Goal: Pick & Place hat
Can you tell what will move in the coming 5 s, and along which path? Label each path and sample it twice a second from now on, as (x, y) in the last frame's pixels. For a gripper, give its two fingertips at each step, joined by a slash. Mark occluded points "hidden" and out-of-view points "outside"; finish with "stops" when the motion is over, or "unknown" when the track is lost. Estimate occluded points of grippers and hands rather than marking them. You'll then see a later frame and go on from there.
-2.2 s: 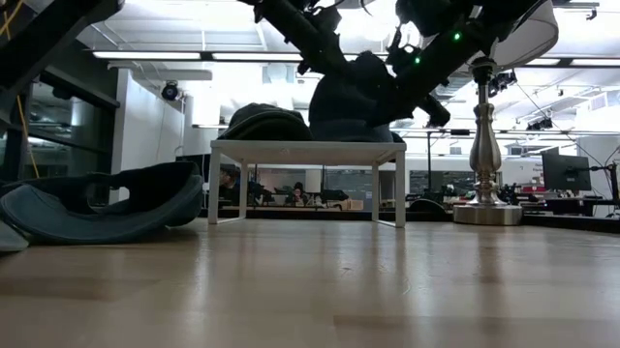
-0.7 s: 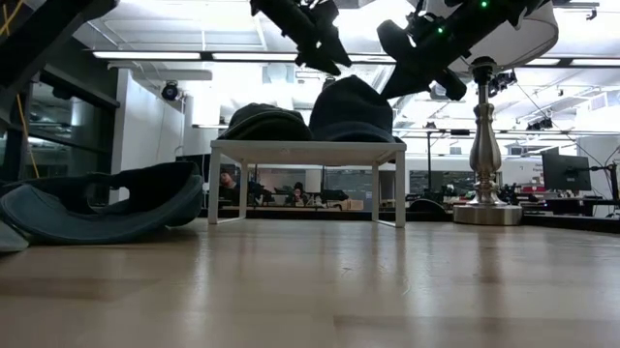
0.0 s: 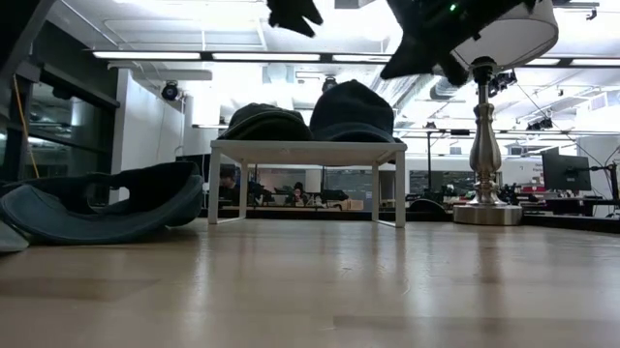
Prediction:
robot's left gripper: (315, 35)/(322, 23) (274, 22)/(281, 2) outside outside outside outside outside outside outside outside outside
robot's right gripper: (380, 79)/(380, 79) (415, 30)/(415, 30) (453, 10)/(453, 10) (480, 5)/(480, 5) (506, 3)/(506, 3) (506, 5)/(506, 5) (503, 28)/(503, 28) (525, 35)/(525, 35) (533, 30)/(533, 30) stops

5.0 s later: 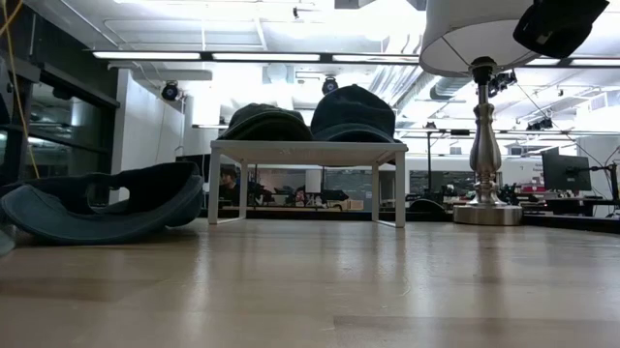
olive green baseball cap: (2, 242) hidden (102, 87) (173, 35) (264, 3) (301, 11) (290, 30) (275, 53) (266, 72) (268, 83) (268, 82)
robot's left gripper: outside outside outside outside outside outside (285, 12)/(285, 12) (266, 37)/(266, 37) (268, 55)/(268, 55) (268, 67)/(269, 67) (268, 66)/(270, 65)
robot's right gripper: (533, 29)/(533, 29) (533, 29)/(533, 29) (535, 29)/(535, 29) (553, 26)/(553, 26) (558, 25)/(558, 25) (528, 39)/(528, 39) (519, 42)/(519, 42) (516, 43)/(516, 43) stops

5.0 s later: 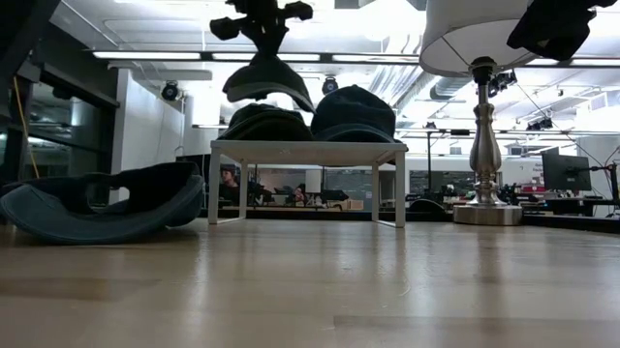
olive green baseball cap: (268, 82) (266, 84) (270, 103) stops
robot's left gripper: (268, 66)/(270, 65) (266, 66)/(268, 66) (267, 67)/(277, 64) (271, 68)/(282, 64) (279, 56)/(291, 52) (283, 46)/(296, 42) (285, 44)/(298, 40) (286, 45)/(299, 42) (283, 45)/(310, 35) (257, 9)/outside (181, 9)/outside
robot's right gripper: (512, 44)/(512, 44) (513, 44)/(513, 44) (514, 44)/(514, 44) (519, 43)/(519, 43) (521, 45)/(521, 45) (527, 44)/(527, 44) (530, 43)/(530, 43) (532, 43)/(532, 43) (537, 50)/(537, 50) (552, 44)/(552, 44) (554, 43)/(554, 43)

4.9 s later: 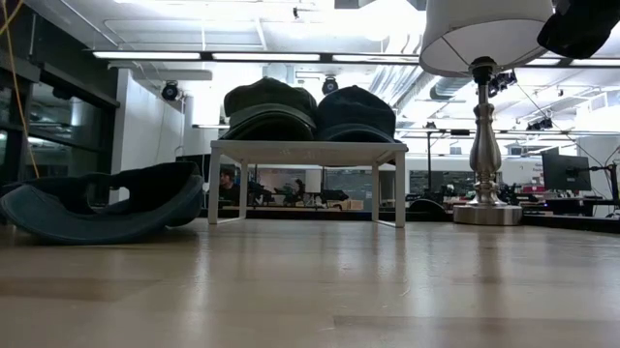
dark teal baseball cap: (102, 204) (102, 204) (102, 204) (102, 204) (102, 205) (173, 164) (290, 97) (406, 38) (441, 25) (450, 20) (455, 16)
robot's left gripper: outside (131, 80)/(186, 79) (203, 135)/(250, 133) (187, 183)/(234, 190) (184, 191)/(216, 197) (187, 193)/(189, 194) (259, 22)/(259, 21) outside outside outside outside
robot's right gripper: (554, 43)/(554, 43) (552, 44)/(552, 44) (550, 44)/(550, 44) (549, 44)/(549, 44) (550, 44)/(550, 44) (550, 44)/(550, 44) (555, 42)/(555, 42) outside outside outside outside

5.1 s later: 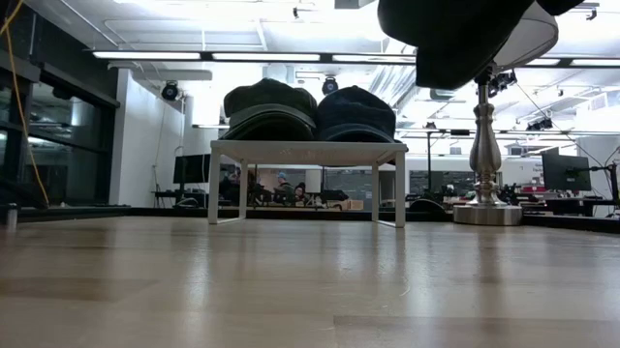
dark teal baseball cap: (456, 15) (462, 14) (471, 9) (473, 6) (467, 4) (464, 2) stops
robot's right gripper: outside outside outside outside outside/(588, 15) outside outside outside outside outside outside

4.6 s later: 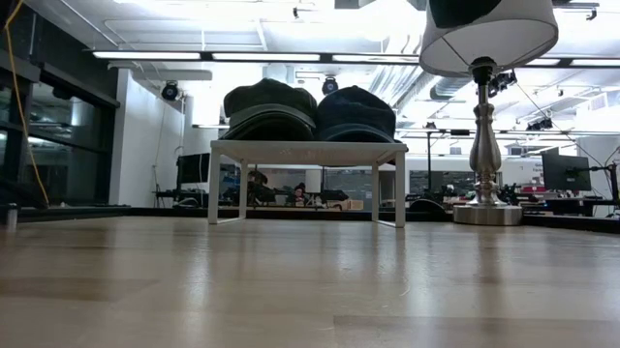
dark teal baseball cap: (463, 4) (461, 4) (463, 4) (465, 5) (468, 7) (472, 10) (474, 13) (471, 24) (473, 32) (470, 22) (468, 25)

